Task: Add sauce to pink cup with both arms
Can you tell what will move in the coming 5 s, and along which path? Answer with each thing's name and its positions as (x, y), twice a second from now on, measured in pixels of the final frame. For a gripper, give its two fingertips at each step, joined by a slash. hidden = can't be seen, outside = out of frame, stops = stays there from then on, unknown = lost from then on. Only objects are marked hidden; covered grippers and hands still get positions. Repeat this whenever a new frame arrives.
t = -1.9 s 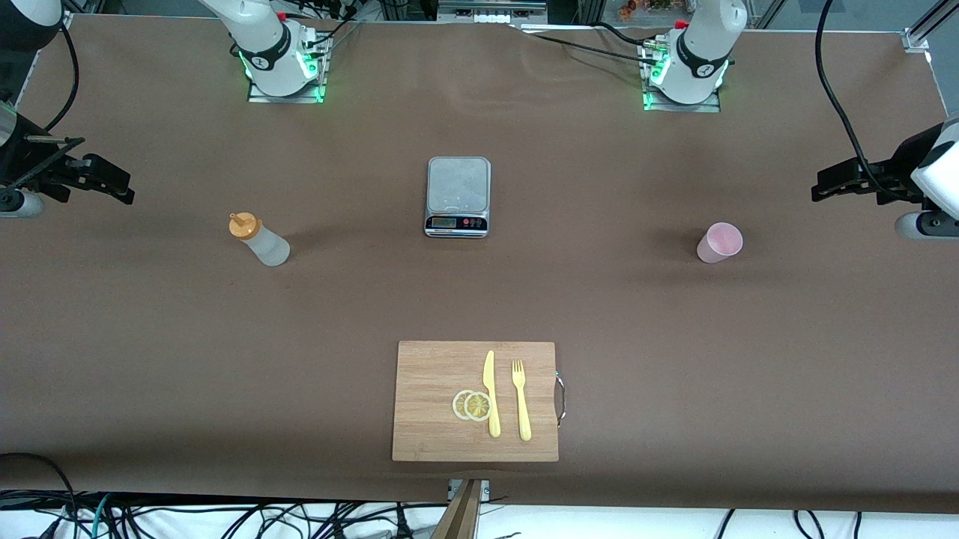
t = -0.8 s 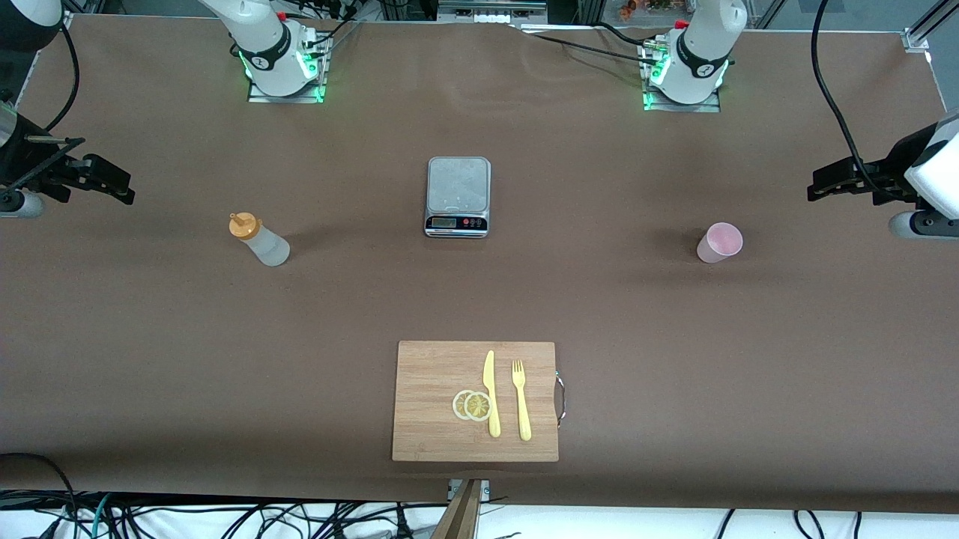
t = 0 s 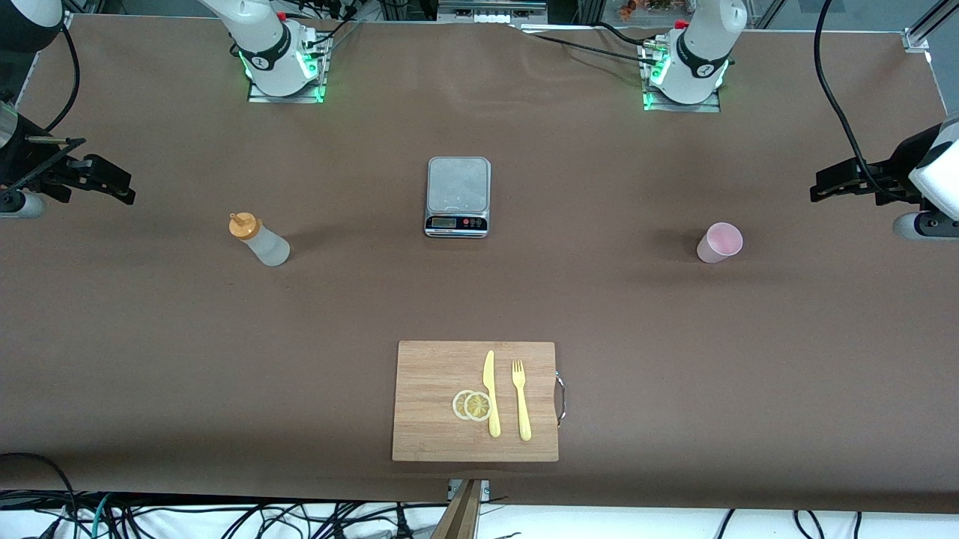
robot's left gripper: (814, 195)/(875, 197) (814, 195)/(875, 197) (814, 195)/(875, 197) (814, 195)/(874, 197) (813, 195)/(874, 197) (813, 195)/(873, 198) (813, 195)/(874, 198) (815, 196)/(875, 199) (811, 196)/(872, 199) (801, 197)/(861, 201) (791, 207)/(848, 210)

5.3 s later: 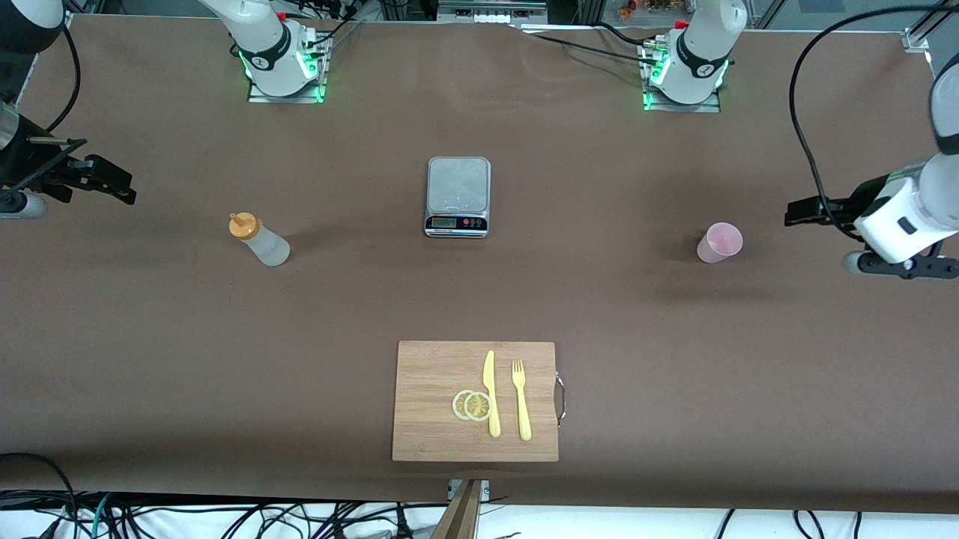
pink cup: (719, 243) (719, 243) (719, 243) (719, 243) (719, 243) (719, 243) (717, 247) (716, 250) (699, 252) (630, 244) (557, 214)
robot's left gripper: (788, 220)/(843, 224) (780, 234)/(827, 239) (760, 227)/(802, 232) (748, 239)/(789, 244) (735, 243)/(774, 248) (728, 240)/(764, 245) (730, 244)/(747, 246) (738, 247)/(740, 247) (725, 257)/(726, 257) (648, 247)/(650, 247) (561, 207)/(563, 207)

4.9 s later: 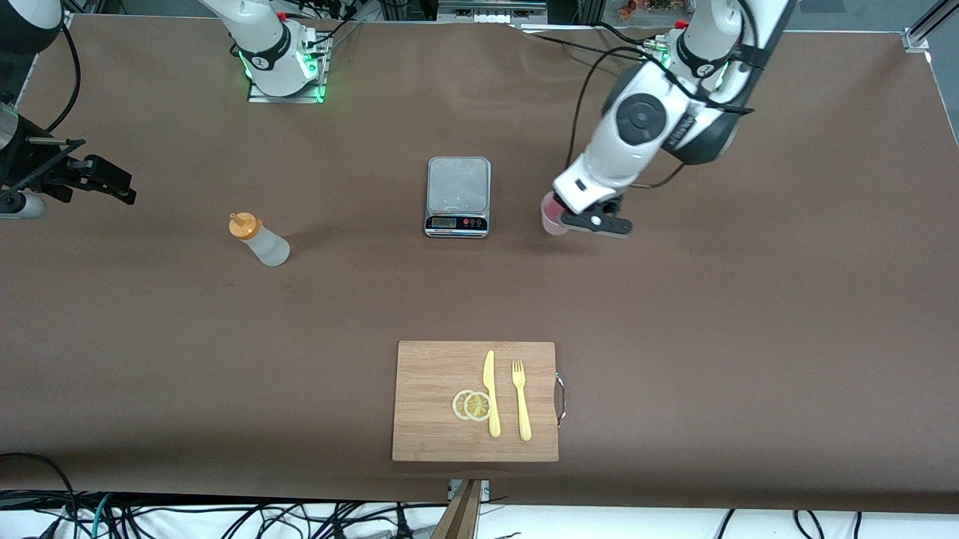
pink cup: (557, 214) hidden (454, 174) stops
robot's left gripper: (576, 214)/(577, 215) (498, 180)/(500, 180) (471, 172)/(472, 173) (467, 171)/(469, 172) (457, 174)/(474, 178) (450, 169)/(492, 178) (522, 173)/(572, 176) (662, 195)/(718, 192) (777, 197)/(835, 199) (817, 195)/(876, 199) (816, 196)/(875, 201)
robot's right gripper: (72, 197)/(130, 199) (72, 197)/(130, 199) (72, 197)/(130, 199) (72, 197)/(130, 199) (72, 197)/(130, 199) (78, 201)/(135, 202) (116, 227)/(168, 213) (139, 248)/(169, 209) (177, 249)/(178, 204) (220, 251)/(213, 210) (246, 251)/(239, 212)

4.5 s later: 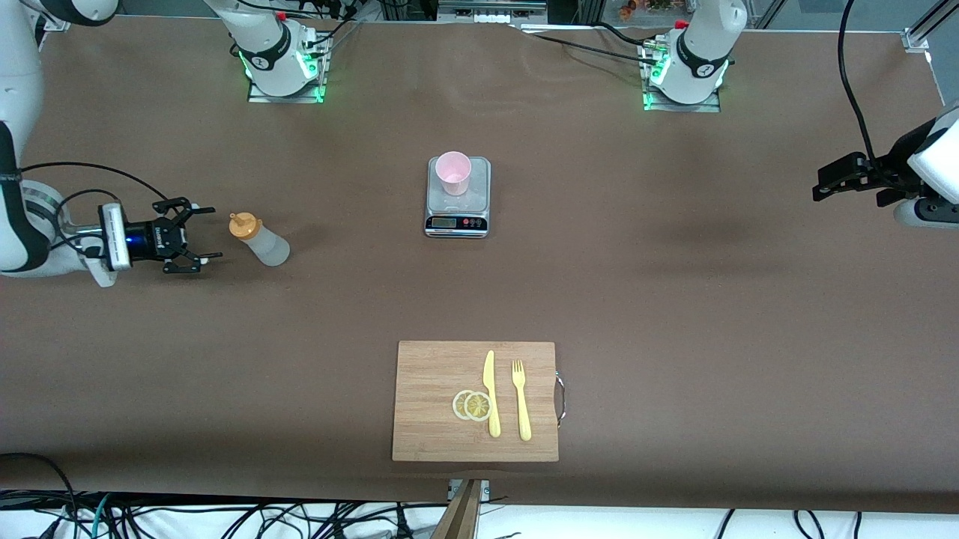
sauce bottle with orange cap: (261, 241) (261, 241) (261, 241) (261, 242) (262, 248) (265, 245) (290, 223) (340, 193) (368, 176) (383, 170) (393, 166)
robot's right gripper: (222, 252)/(215, 210) (247, 251)/(240, 212) (268, 252)/(259, 214) (280, 255)/(270, 218) (285, 251)/(280, 234) (289, 242)/(284, 233) (311, 219)/(306, 208) (343, 198)/(340, 187) (373, 179)/(372, 168) (381, 176)/(380, 165) (387, 172)/(388, 162)

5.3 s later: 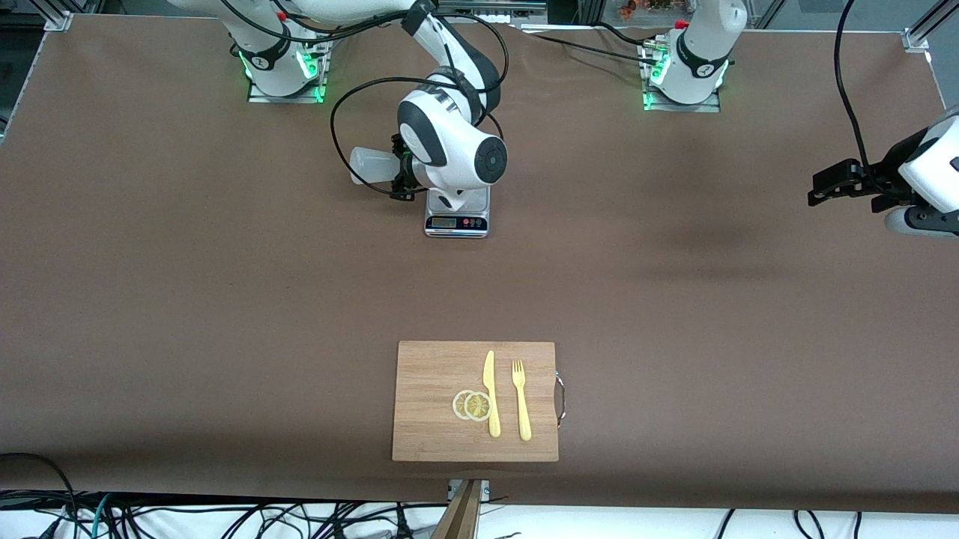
sauce bottle with orange cap: (394, 166) (386, 173) (363, 191) (307, 216) (252, 230) stops
robot's right gripper: (387, 174)/(387, 163) (386, 176)/(386, 165) (367, 193)/(366, 182) (323, 220)/(319, 209) (277, 229)/(271, 218) (278, 230)/(273, 220) (279, 230)/(275, 221) (281, 234)/(272, 215) (259, 242)/(242, 207) (209, 250)/(194, 214) (191, 258)/(174, 218)

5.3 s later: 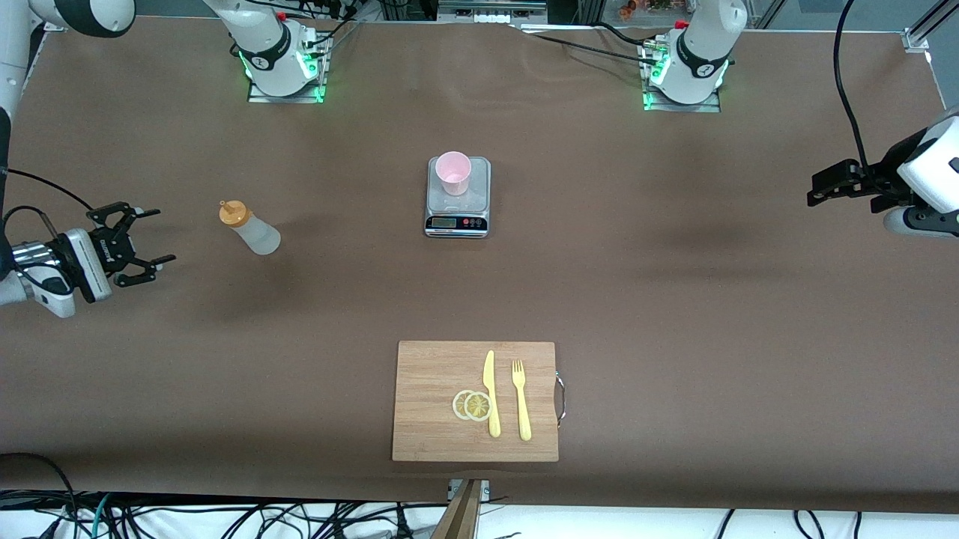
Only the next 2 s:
robot's right gripper: (176, 254)/(162, 212) (142, 245)/(140, 201) (130, 236)/(158, 195) (142, 188)/(196, 172) (86, 173)/(145, 176)

